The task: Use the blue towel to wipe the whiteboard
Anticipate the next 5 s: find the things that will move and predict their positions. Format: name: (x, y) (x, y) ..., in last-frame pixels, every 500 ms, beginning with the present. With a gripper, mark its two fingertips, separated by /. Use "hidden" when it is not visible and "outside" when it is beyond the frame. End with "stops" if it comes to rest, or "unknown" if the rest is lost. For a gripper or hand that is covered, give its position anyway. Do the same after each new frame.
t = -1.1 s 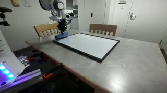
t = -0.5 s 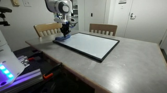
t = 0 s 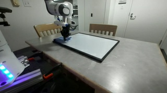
blue towel: (63, 40) (64, 40) (67, 40) (69, 41) (71, 41) (74, 42) (78, 44) (82, 45) (85, 47) (90, 48) (94, 49)
gripper: (65, 40)/(65, 40) (67, 41)/(67, 41) (70, 42)/(70, 42) (72, 42)/(72, 42) (74, 43)/(74, 43) (77, 44)/(77, 44) (81, 46)/(81, 45) (86, 48)/(85, 47) (89, 49)/(89, 49) (95, 50)/(95, 50) (100, 51)/(100, 51)

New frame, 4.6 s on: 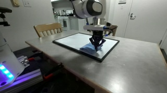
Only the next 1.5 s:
blue towel: (91, 48) (95, 50) (99, 51) (99, 51)
gripper: (97, 51)/(96, 51) (101, 52)/(101, 52) (106, 54)/(105, 53) (108, 48)/(101, 48)

